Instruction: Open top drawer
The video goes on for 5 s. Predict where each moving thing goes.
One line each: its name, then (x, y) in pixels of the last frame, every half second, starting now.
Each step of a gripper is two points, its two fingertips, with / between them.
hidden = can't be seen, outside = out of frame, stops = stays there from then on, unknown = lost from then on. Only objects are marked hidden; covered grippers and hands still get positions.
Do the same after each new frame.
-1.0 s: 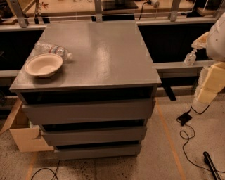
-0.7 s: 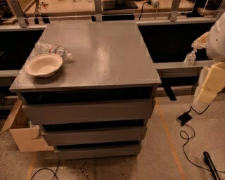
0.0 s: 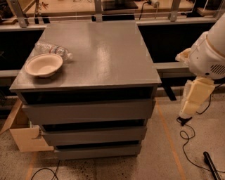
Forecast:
gripper with yellow fingers: (176, 58)/(184, 116) (163, 72)/(171, 127) (150, 85)/(159, 137) (143, 95)/(150, 144) (134, 97)/(140, 145) (128, 97)/(133, 143) (126, 96)/(130, 141) (123, 95)/(128, 139) (122, 95)/(126, 136) (119, 95)/(124, 134) (121, 101)/(124, 128)

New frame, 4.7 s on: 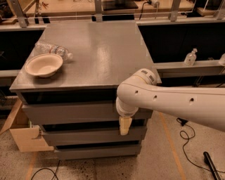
grey drawer: (89, 111) (88, 112) (88, 115) (88, 118) (87, 122) (87, 124) stops
gripper with yellow fingers: (119, 94)/(123, 134) (122, 104)/(124, 126) (129, 112)/(131, 127) (137, 119)/(140, 132) (146, 126)/(148, 137) (150, 129)/(152, 140) (151, 131)/(153, 142) (151, 132)/(153, 143) (152, 132)/(154, 143) (152, 127)/(155, 146) (150, 114)/(157, 156)

